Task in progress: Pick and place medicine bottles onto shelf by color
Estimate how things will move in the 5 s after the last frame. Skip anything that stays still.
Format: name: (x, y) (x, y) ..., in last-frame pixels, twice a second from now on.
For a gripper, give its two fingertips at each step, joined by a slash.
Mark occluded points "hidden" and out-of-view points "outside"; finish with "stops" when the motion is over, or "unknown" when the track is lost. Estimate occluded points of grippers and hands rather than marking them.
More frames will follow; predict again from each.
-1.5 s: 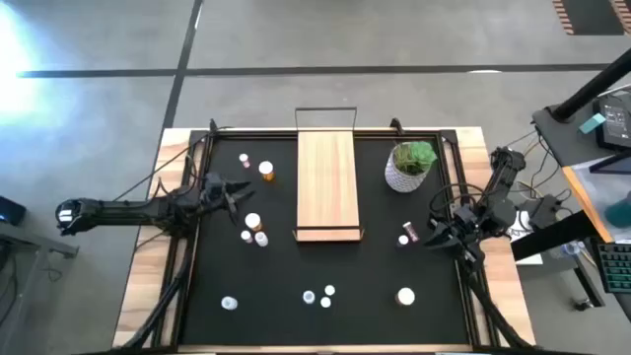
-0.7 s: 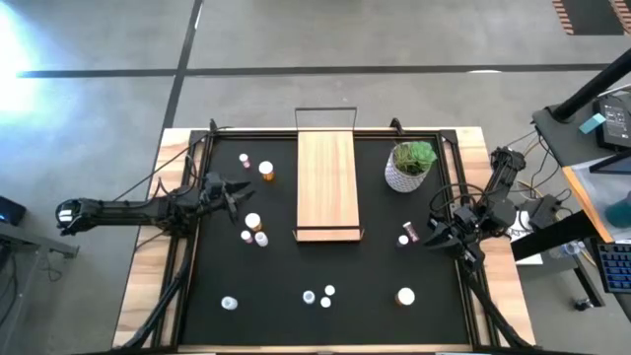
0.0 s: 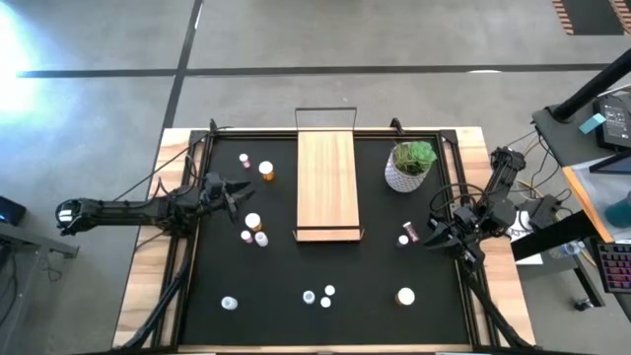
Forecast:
right gripper: (422, 244)/(426, 249) (422, 244)/(426, 249) (422, 244)/(426, 249) (427, 231)/(430, 236) (433, 214)/(435, 220) (432, 199)/(434, 204) (431, 183)/(432, 188) (415, 194)/(416, 200) (397, 217)/(402, 223) (395, 224)/(404, 227) (395, 232)/(406, 234)

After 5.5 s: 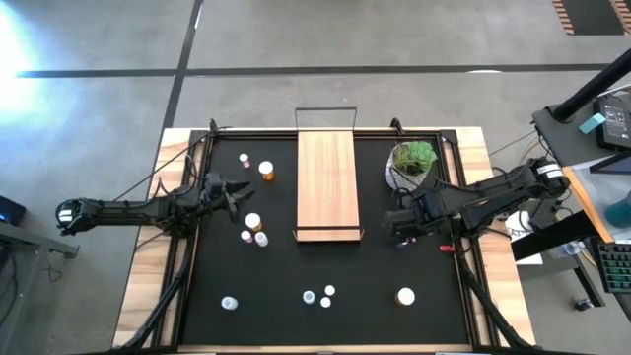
small white-capped vial: (402, 241) (402, 241) (402, 241) (402, 241) hidden hidden (378, 194) (351, 169) (344, 155) (344, 150) (344, 148)
right gripper: (395, 239)/(408, 240) (395, 239)/(408, 240) (397, 240)/(408, 241) (398, 241)/(407, 241) (398, 238)/(407, 238) (393, 219)/(402, 219) (374, 193)/(383, 193) (347, 168)/(356, 168) (340, 153)/(349, 154) (340, 148)/(349, 149) (340, 146)/(349, 147)

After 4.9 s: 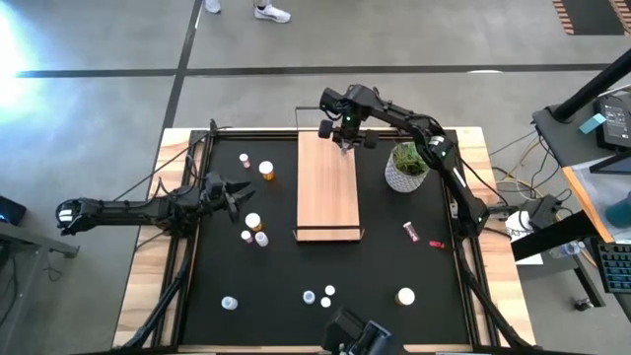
right gripper: (340, 146)/(349, 147) (339, 146)/(351, 147) (340, 145)/(353, 146) (347, 141)/(361, 142) (370, 153)/(384, 155) (397, 187)/(409, 191) (403, 226)/(413, 230) (396, 262)/(407, 266) (384, 291)/(395, 294) (349, 290)/(361, 292) (326, 289)/(339, 291)

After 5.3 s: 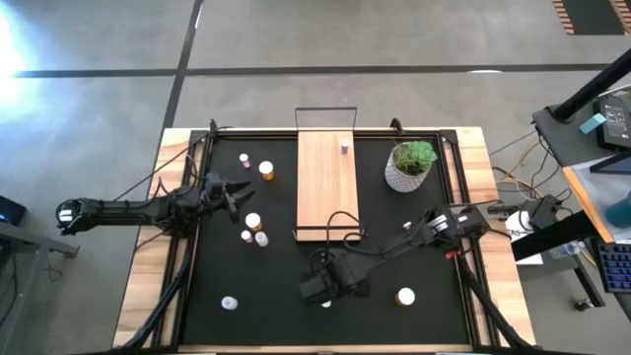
right gripper: (323, 288)/(336, 290) (323, 289)/(336, 291) (324, 289)/(336, 291) (325, 289)/(335, 291) (325, 289)/(334, 291) (344, 263)/(353, 265) (363, 238)/(372, 239) (372, 211)/(381, 213) (347, 181)/(356, 184) (328, 160)/(337, 164) (326, 149)/(335, 153)

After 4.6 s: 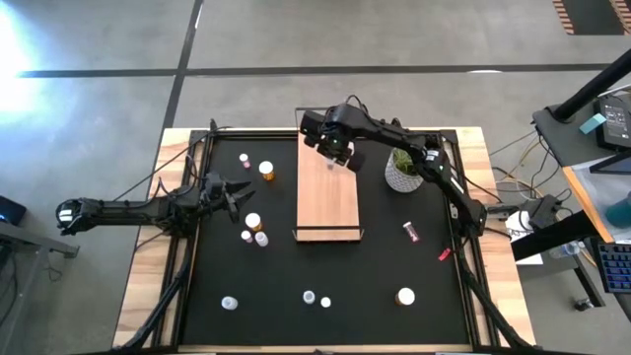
small white-capped vial: (330, 163) (330, 150) stops
right gripper: (326, 159)/(335, 163) (326, 146)/(335, 151) (324, 143)/(332, 148) (323, 143)/(332, 148) (325, 143)/(333, 148) (325, 143)/(333, 148) (324, 142)/(335, 149) (325, 139)/(337, 146) (328, 134)/(340, 141) (339, 134)/(351, 139) (363, 149)/(376, 153)

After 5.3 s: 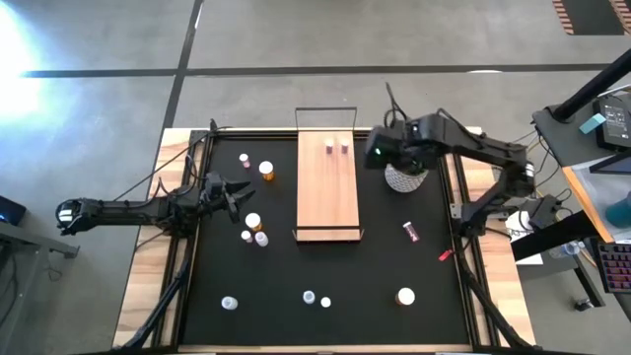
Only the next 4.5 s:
orange pill bottle: (404, 297) (404, 297) (404, 297) (404, 297) (404, 297) (404, 297) hidden hidden hidden (366, 188)
right gripper: (385, 163)/(397, 167) (397, 216)/(409, 221) (408, 270)/(420, 275) (406, 285)/(419, 290) (401, 290)/(416, 295) (397, 293)/(413, 298) (398, 287)/(414, 291) (401, 257)/(416, 262) (382, 217)/(396, 222) (360, 182)/(375, 187)

